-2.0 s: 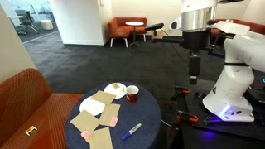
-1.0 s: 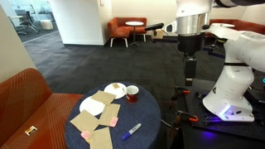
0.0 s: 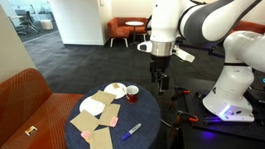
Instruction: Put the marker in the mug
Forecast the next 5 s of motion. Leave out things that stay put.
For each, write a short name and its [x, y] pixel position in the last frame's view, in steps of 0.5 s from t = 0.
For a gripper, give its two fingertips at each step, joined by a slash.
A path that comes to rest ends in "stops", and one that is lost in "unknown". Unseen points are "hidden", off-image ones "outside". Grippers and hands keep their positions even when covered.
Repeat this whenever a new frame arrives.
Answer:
gripper: [153, 82]/[159, 94] [142, 90]/[149, 102] [136, 98]/[144, 110] [132, 105]/[139, 118] [129, 114]/[137, 125] [127, 117]/[135, 129] [127, 121]/[136, 132] [127, 123]/[135, 135] [127, 126]/[134, 136] [127, 129]/[132, 136] [127, 131]/[130, 135]

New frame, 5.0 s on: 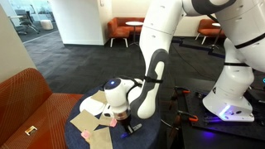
blue and grey marker: [131, 131] [130, 130] [125, 125] [123, 115] [122, 105] [124, 95] [125, 86] [126, 82] [127, 82] hidden hidden
gripper: [127, 131]/[130, 135] [126, 131]/[128, 134] [121, 125]/[123, 128] [118, 114]/[119, 118] [117, 103]/[118, 107] [121, 93]/[120, 96] [124, 83]/[121, 85] [124, 78]/[121, 80] [129, 79]/[125, 80] [130, 77]/[126, 78] [130, 74]/[127, 74]

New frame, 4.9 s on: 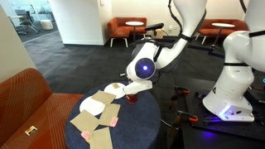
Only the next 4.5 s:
blue and grey marker: hidden [130, 78] [129, 81] [128, 84] [129, 86] hidden hidden hidden [131, 93] [131, 93]
gripper: [130, 74]/[127, 75] [130, 74]/[126, 74] [129, 77]/[126, 78] [127, 79]/[124, 80] [128, 81]/[125, 82] [132, 81]/[122, 84] [131, 80]/[119, 82] [131, 74]/[118, 76] [131, 66]/[118, 68] [132, 60]/[118, 62]

